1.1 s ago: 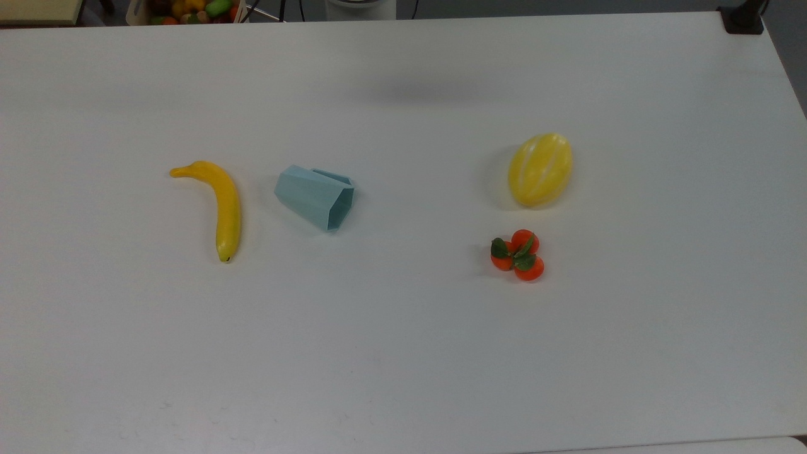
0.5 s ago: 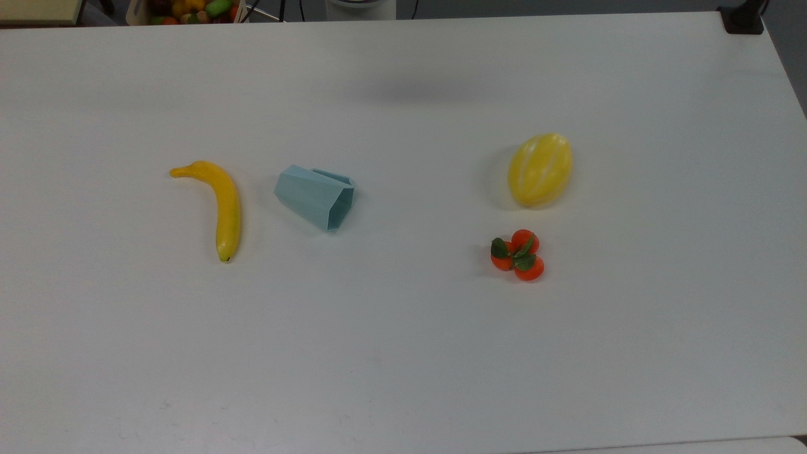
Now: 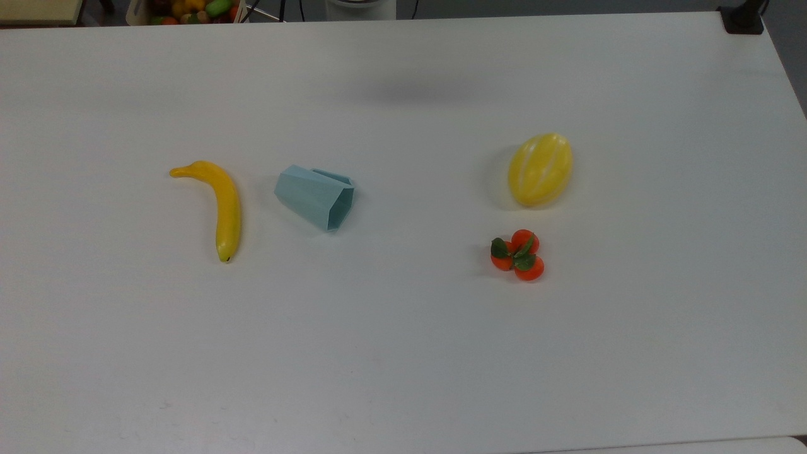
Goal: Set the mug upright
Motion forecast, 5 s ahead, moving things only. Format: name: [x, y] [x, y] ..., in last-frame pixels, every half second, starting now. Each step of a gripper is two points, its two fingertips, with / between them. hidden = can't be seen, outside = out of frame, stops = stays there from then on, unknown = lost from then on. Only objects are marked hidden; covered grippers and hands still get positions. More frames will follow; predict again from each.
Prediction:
light blue faceted mug: [315, 197] [315, 197] [315, 197] [315, 197] [313, 197] [308, 196] [322, 187] [349, 157] [377, 117] [365, 135] [351, 193]
gripper: outside [291, 18]/[352, 47] [331, 136]/[377, 179] [320, 173]/[362, 214] [302, 170]/[341, 209] [291, 179]/[305, 192] [304, 177]/[308, 181] [320, 157]/[325, 160] [349, 121]/[355, 122] [338, 150]/[344, 149] [326, 209]/[331, 208]

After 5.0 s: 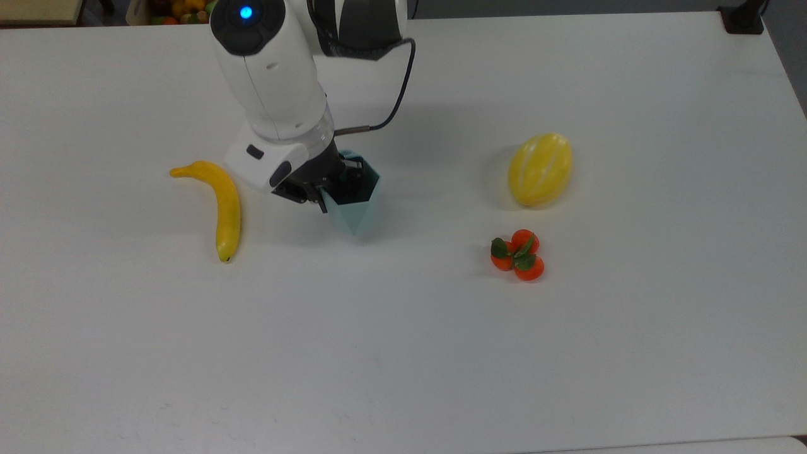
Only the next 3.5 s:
light blue faceted mug: [351, 193] [350, 208] [349, 216] stops
gripper: [326, 209]/[331, 208] [328, 226]/[333, 225] [319, 229]/[344, 224] [297, 219]/[356, 208] [285, 81]/[355, 79] outside outside [300, 2]/outside

